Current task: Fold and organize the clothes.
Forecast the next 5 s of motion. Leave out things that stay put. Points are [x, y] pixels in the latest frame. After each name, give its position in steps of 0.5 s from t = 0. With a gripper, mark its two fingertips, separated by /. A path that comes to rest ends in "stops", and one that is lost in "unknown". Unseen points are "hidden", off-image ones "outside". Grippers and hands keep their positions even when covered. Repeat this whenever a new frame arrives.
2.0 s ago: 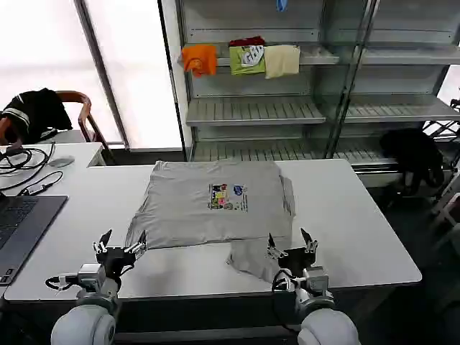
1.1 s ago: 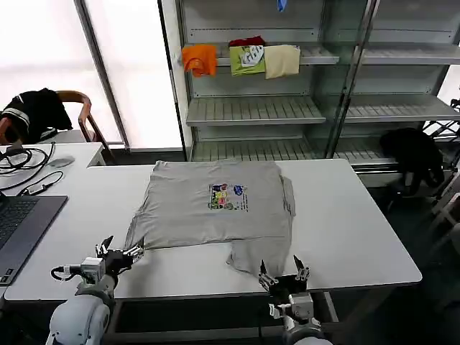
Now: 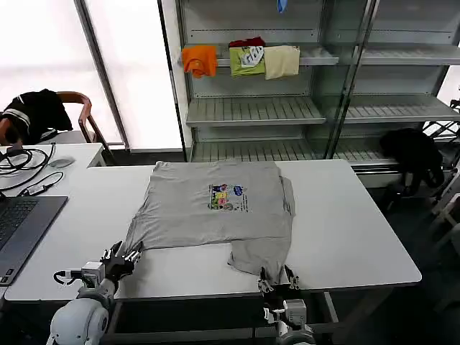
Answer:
gray printed shirt: [218, 206] [219, 206] [220, 206] [219, 196] [218, 188] stops
robot's left gripper: [131, 245]/[132, 245] [137, 248]/[137, 248] [139, 241]/[140, 241] [140, 217]/[140, 217] [142, 191]/[143, 191] [146, 187]/[147, 187] [137, 189]/[159, 189] [131, 192]/[153, 193] [134, 198]/[156, 199] [133, 200]/[155, 201] [131, 203]/[153, 204]
robot's right gripper: [274, 268]/[274, 268] [276, 269]/[276, 269] [280, 245]/[280, 245] [279, 203]/[279, 203] [274, 172]/[274, 172] [271, 167]/[271, 167] [254, 171]/[275, 170] [255, 174]/[276, 174] [275, 186]/[297, 185] [280, 197]/[302, 195] [279, 204]/[302, 202]

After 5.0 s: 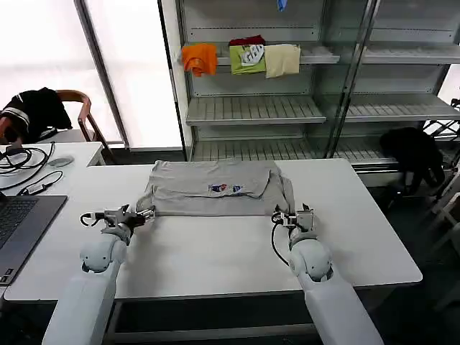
gray printed shirt: [218, 187] [218, 187] [219, 191] [222, 204] [225, 217] [229, 230] [229, 236] stops
robot's left gripper: [131, 204]/[153, 204] [141, 209]/[141, 209] [143, 211]/[144, 211] [135, 215]/[135, 215] [139, 230]/[139, 230] [143, 253]/[144, 253] [134, 258]/[161, 263] [132, 237]/[161, 243] [137, 202]/[164, 209] [152, 180]/[175, 185] [154, 183]/[174, 186]
robot's right gripper: [280, 205]/[302, 203] [289, 208]/[289, 208] [290, 211]/[290, 211] [296, 210]/[296, 210] [303, 225]/[303, 225] [311, 253]/[311, 253] [304, 262]/[332, 260] [315, 230]/[344, 230] [301, 182]/[327, 181] [280, 156]/[303, 153] [269, 163]/[289, 160]

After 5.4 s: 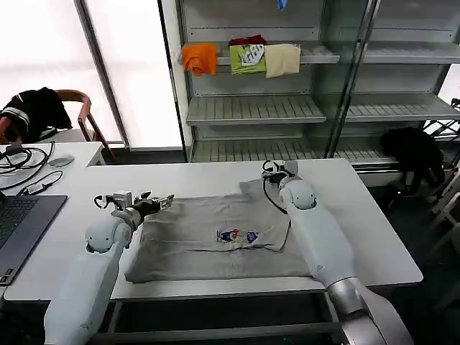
gray printed shirt: [229, 236] [229, 236] [229, 236] [226, 232] [226, 231] [226, 231] [225, 230] [224, 236] [225, 244] [227, 247] [228, 248]
robot's left gripper: [153, 191]/[172, 193] [153, 196]/[173, 197] [161, 201]/[161, 201] [161, 204]/[162, 204] [163, 200]/[163, 200] [161, 191]/[161, 191] [161, 192]/[161, 192] [163, 206]/[164, 207] [161, 220]/[161, 220] [160, 228]/[166, 229] [150, 223]/[173, 229]
robot's right gripper: [266, 171]/[285, 168] [264, 177]/[283, 174] [274, 182]/[274, 182] [279, 187]/[279, 187] [277, 186]/[277, 186] [272, 171]/[272, 171] [281, 167]/[281, 167] [293, 186]/[293, 186] [298, 214]/[298, 214] [300, 230]/[300, 230] [292, 234]/[315, 232]

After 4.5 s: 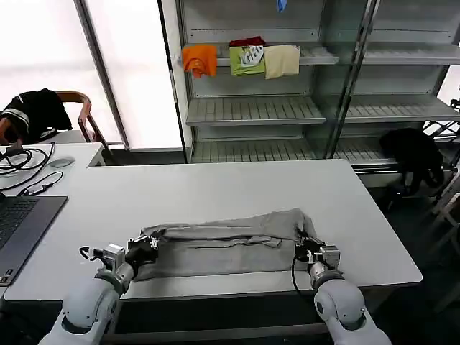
gray printed shirt: [227, 247] [228, 248] [228, 248] [228, 248] [228, 248] [212, 246] [173, 242] [155, 239] [176, 240] [188, 241] [188, 241]
robot's left gripper: [160, 228]/[166, 229] [150, 223]/[173, 229] [137, 223]/[161, 225] [140, 232]/[162, 233] [151, 238]/[152, 238] [141, 233]/[141, 233] [75, 213]/[75, 213] [101, 205]/[101, 205] [171, 210]/[171, 210] [209, 217]/[210, 217] [210, 216]/[232, 227]
robot's right gripper: [300, 230]/[300, 230] [292, 234]/[315, 232] [298, 214]/[323, 212] [302, 209]/[328, 207] [302, 205]/[328, 203] [301, 202]/[327, 200] [297, 199]/[323, 198] [304, 203]/[331, 201] [318, 211]/[346, 211] [325, 222]/[353, 222] [325, 223]/[352, 223]

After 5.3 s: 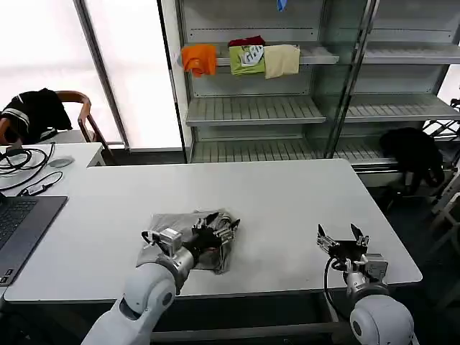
gray printed shirt: [188, 241] [188, 241] [188, 241] [188, 241] [186, 241] [182, 241] [130, 234] [63, 223] [74, 220] [134, 219] [170, 230]
robot's left gripper: [217, 214]/[239, 221] [168, 197]/[191, 197] [137, 216]/[159, 213] [136, 230]/[158, 228] [151, 236]/[151, 236] [153, 237]/[153, 237] [113, 227]/[113, 227] [20, 203]/[20, 203] [44, 195]/[44, 195] [152, 199]/[152, 199] [185, 205]/[208, 215]
robot's right gripper: [322, 222]/[350, 221] [307, 215]/[334, 213] [304, 214]/[330, 212] [302, 214]/[329, 212] [302, 215]/[329, 213] [304, 213]/[330, 211] [301, 211]/[327, 208] [300, 210]/[326, 208] [305, 213]/[330, 212] [310, 220]/[336, 219] [307, 221]/[333, 219]

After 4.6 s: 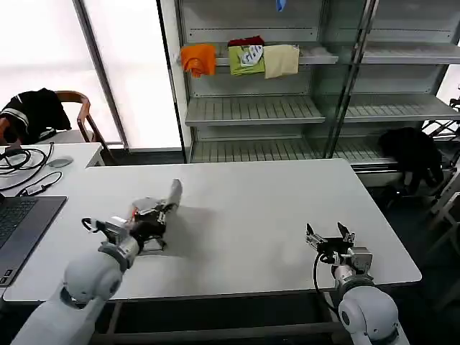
gray printed shirt: [149, 224] [175, 231] [177, 232] [178, 232] [178, 232] [179, 232] [194, 228] [219, 220] [236, 215] stops
robot's left gripper: [166, 201]/[166, 202] [189, 204]/[212, 214] [187, 195]/[211, 202] [137, 184]/[163, 188] [117, 185]/[145, 187] [115, 189]/[142, 191] [117, 191]/[144, 192] [119, 193]/[146, 194] [124, 198]/[151, 198] [130, 201]/[156, 201] [129, 200]/[155, 200]
robot's right gripper: [310, 221]/[336, 220] [306, 220]/[332, 219] [286, 217]/[310, 217] [238, 206]/[259, 209] [208, 217]/[229, 219] [215, 223]/[215, 223] [219, 220]/[219, 220] [246, 206]/[246, 206] [263, 200]/[283, 194] [266, 191]/[288, 183] [276, 175]/[300, 169]

